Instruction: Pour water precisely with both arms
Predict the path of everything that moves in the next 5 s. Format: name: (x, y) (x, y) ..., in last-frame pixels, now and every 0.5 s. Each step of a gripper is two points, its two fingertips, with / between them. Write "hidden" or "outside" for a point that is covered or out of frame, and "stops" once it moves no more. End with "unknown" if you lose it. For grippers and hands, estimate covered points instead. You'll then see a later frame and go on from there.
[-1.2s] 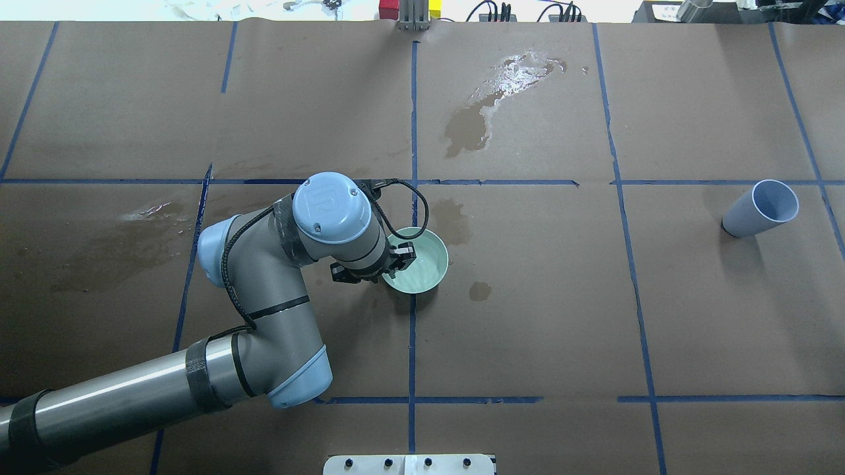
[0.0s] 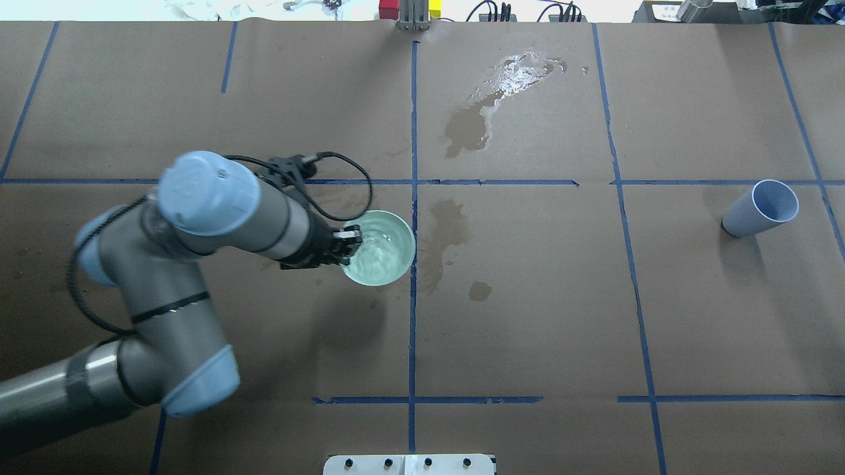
light green bowl: (378, 248) (302, 239) (219, 228) (145, 226) (101, 245) (79, 263) (74, 266) (70, 264) stops
robot's left gripper: (342, 260)/(344, 259) (270, 249)/(271, 249) (189, 234)/(191, 234) (112, 229)/(113, 229) (74, 250)/(75, 250) (54, 265)/(55, 265) (47, 269)/(48, 269) (27, 258)/(35, 257) outside/(13, 228) outside outside

